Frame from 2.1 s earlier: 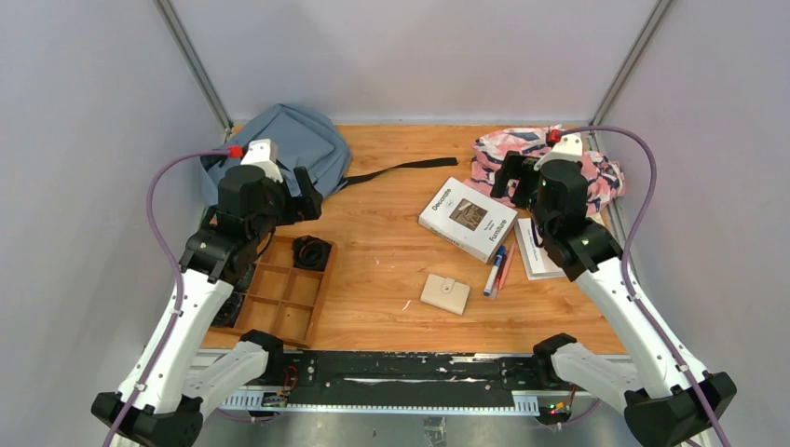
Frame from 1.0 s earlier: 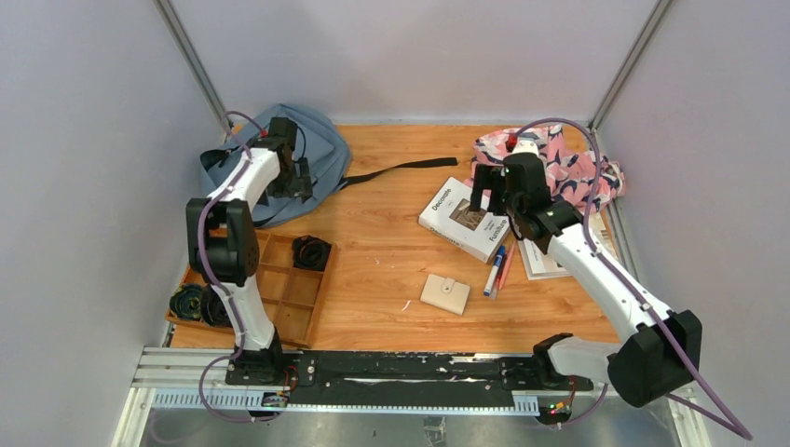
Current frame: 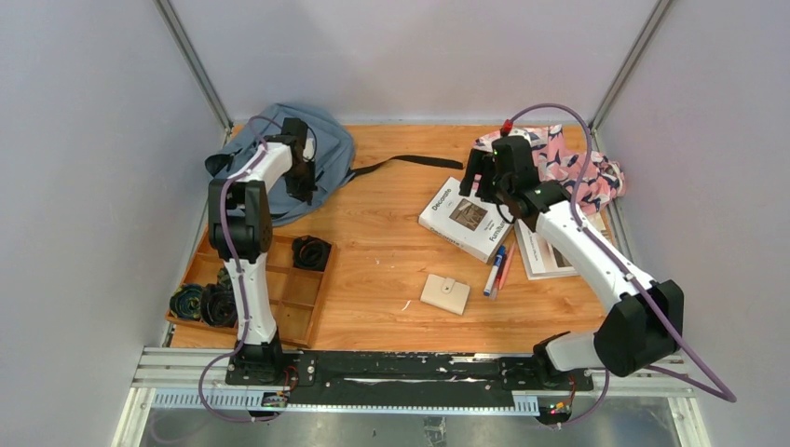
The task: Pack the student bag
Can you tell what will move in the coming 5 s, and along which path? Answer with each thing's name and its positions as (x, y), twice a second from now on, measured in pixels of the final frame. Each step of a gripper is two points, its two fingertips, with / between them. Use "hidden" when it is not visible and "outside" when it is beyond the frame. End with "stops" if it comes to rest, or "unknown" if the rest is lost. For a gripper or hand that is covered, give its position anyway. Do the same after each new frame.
blue backpack: (283, 164) (301, 169) (341, 163) (364, 180) (363, 180) (363, 178) (361, 177) (355, 171) (359, 174) (354, 174) (351, 176)
robot's left gripper: (311, 203)/(311, 203) (337, 185)/(337, 185) (373, 149)/(373, 149) (407, 164)/(434, 157) (333, 137)/(360, 128) (296, 199)/(316, 192) (312, 192)/(312, 192) (340, 207)/(350, 204) (341, 195)/(371, 189) (361, 190)/(387, 188) (379, 221)/(379, 221)
robot's right gripper: (463, 184)/(494, 191) (462, 174)/(492, 182) (459, 167)/(490, 175) (473, 173)/(506, 180) (406, 217)/(433, 216) (389, 223)/(417, 224) (381, 224)/(385, 226) (391, 165)/(391, 165) (406, 160)/(430, 164) (438, 173)/(463, 177) (473, 199)/(500, 206)

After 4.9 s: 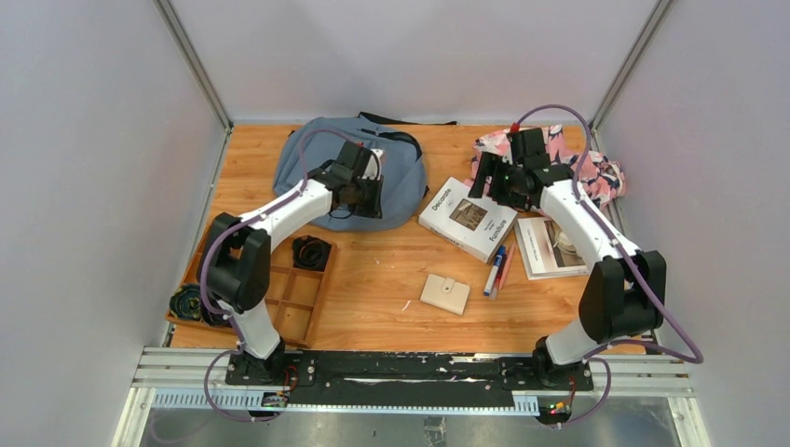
white Decorate Furniture book: (468, 219) (468, 219) (464, 217) (461, 215) (464, 213) (472, 208) (457, 166) (445, 154) (421, 168) (413, 170) (410, 168)
robot's left gripper: (382, 216)/(382, 216) (357, 216)/(379, 219) (378, 205)/(398, 207) (377, 208)/(399, 210) (409, 208)/(432, 209) (420, 217)/(444, 217) (380, 195)/(402, 188) (383, 192)/(396, 185) (390, 187)/(399, 178) (394, 170)/(396, 165) (393, 166)/(390, 160)
robot's right gripper: (470, 194)/(497, 201) (496, 222)/(527, 232) (500, 223)/(517, 234) (499, 225)/(499, 225) (502, 214)/(502, 214) (510, 209)/(510, 209) (499, 175)/(499, 175) (492, 164)/(492, 164) (472, 169)/(472, 169) (464, 173)/(464, 174) (462, 174)/(462, 181)

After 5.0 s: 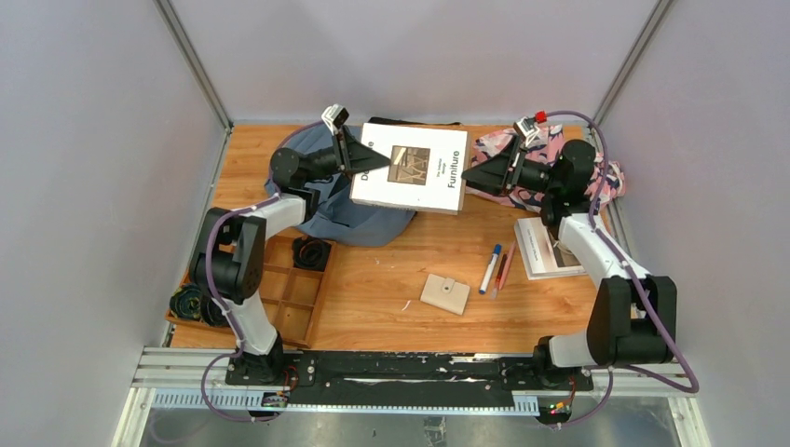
white Decorate Furniture book: (410, 168) (406, 169) (411, 168) (491, 181) (492, 196) (492, 197) (491, 199) (490, 200) (490, 200) (487, 198) (446, 178)
robot's left gripper: (393, 166)/(390, 160) (390, 168)/(387, 163) (388, 170)/(393, 159) (371, 190)/(396, 194) (371, 206)/(398, 216) (381, 193)/(407, 200) (396, 179)/(423, 182) (402, 188)/(417, 189) (406, 186)/(406, 186) (398, 173)/(398, 173) (374, 141)/(374, 141)
robot's right gripper: (462, 174)/(462, 181) (440, 178)/(436, 184) (442, 175)/(441, 179) (509, 192)/(513, 199) (509, 202)/(514, 209) (509, 201)/(513, 209) (507, 203)/(512, 211) (507, 204)/(512, 211) (507, 204)/(512, 211) (506, 203)/(511, 210) (472, 180)/(476, 185)

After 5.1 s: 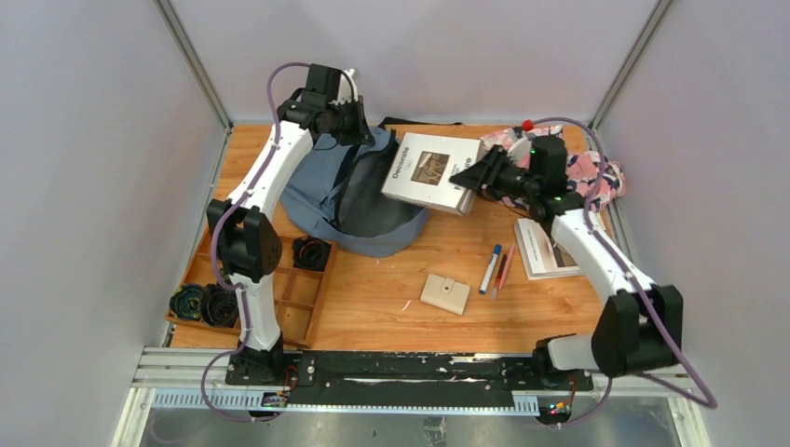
white Decorate Furniture book: (432, 172) (393, 180) (373, 171) (367, 177) (362, 189) (365, 195) (373, 198) hidden hidden hidden hidden
robot's left gripper: (374, 141)/(374, 141) (371, 137)/(371, 137) (370, 135)/(370, 135) (372, 134)/(372, 134) (365, 134)/(365, 134) (363, 136)/(363, 136) (366, 151)/(366, 151) (359, 166)/(390, 162) (380, 174)/(412, 176) (382, 178)/(414, 179) (383, 181)/(414, 183)
robot's right gripper: (451, 179)/(457, 184) (410, 184)/(416, 189) (376, 169)/(381, 175) (357, 173)/(362, 178) (354, 186)/(376, 199) (377, 196)/(405, 205) (442, 178)/(477, 183) (571, 249)/(594, 281) (555, 255)/(559, 271) (558, 263)/(558, 263) (553, 253)/(555, 268)

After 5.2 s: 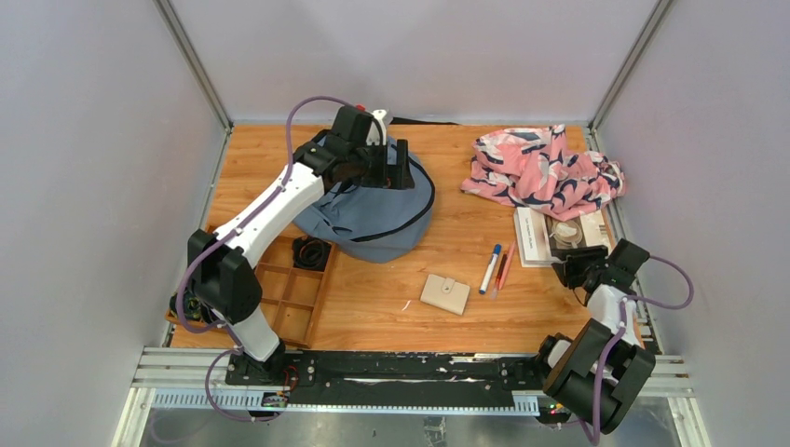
book with coffee cup cover: (564, 235) (564, 233) (564, 231) (564, 231) (564, 229) (563, 228) (553, 209) (440, 169) (395, 192) (392, 200) (412, 209)
robot's left gripper: (383, 183)/(414, 184) (385, 185)/(415, 187) (386, 187)/(416, 188) (387, 187)/(417, 188) (387, 188)/(417, 189) (395, 192)/(425, 194) (385, 180)/(414, 179) (326, 160)/(353, 149) (341, 197)/(366, 186) (351, 208)/(377, 198) (378, 232)/(397, 224)
robot's right gripper: (554, 251)/(555, 263) (554, 247)/(555, 259) (553, 246)/(553, 258) (552, 247)/(551, 259) (552, 250)/(552, 254) (554, 244)/(554, 244) (549, 219)/(549, 219) (445, 178)/(445, 178) (412, 208)/(416, 214) (421, 203)/(435, 217) (415, 208)/(427, 224)

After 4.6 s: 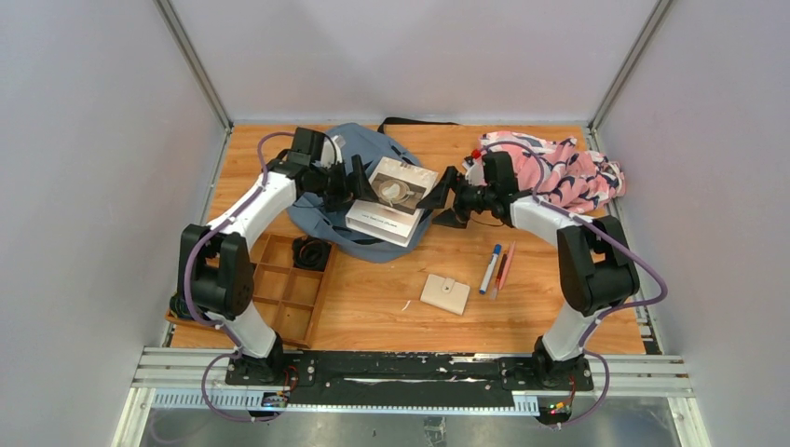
book with coffee cup cover: (393, 200) (414, 209) (426, 208) (435, 199) (422, 208) (413, 191) (406, 156) (403, 140) (399, 140) (398, 145) (396, 148)
robot's left gripper: (354, 209)/(378, 199) (387, 234)/(406, 227) (377, 226)/(400, 219) (381, 207)/(395, 200) (389, 199)/(394, 195) (384, 184)/(387, 180) (375, 153)/(377, 144) (372, 140)/(373, 131) (367, 139)/(368, 130) (367, 145)/(369, 136) (366, 148)/(368, 140)
robot's right gripper: (417, 206)/(432, 220) (416, 213)/(427, 229) (432, 218)/(436, 225) (445, 215)/(447, 215) (428, 231)/(427, 230) (450, 208)/(455, 215) (463, 176)/(458, 190) (450, 159)/(439, 172) (454, 166)/(442, 177) (435, 156)/(422, 166) (419, 161)/(413, 168)

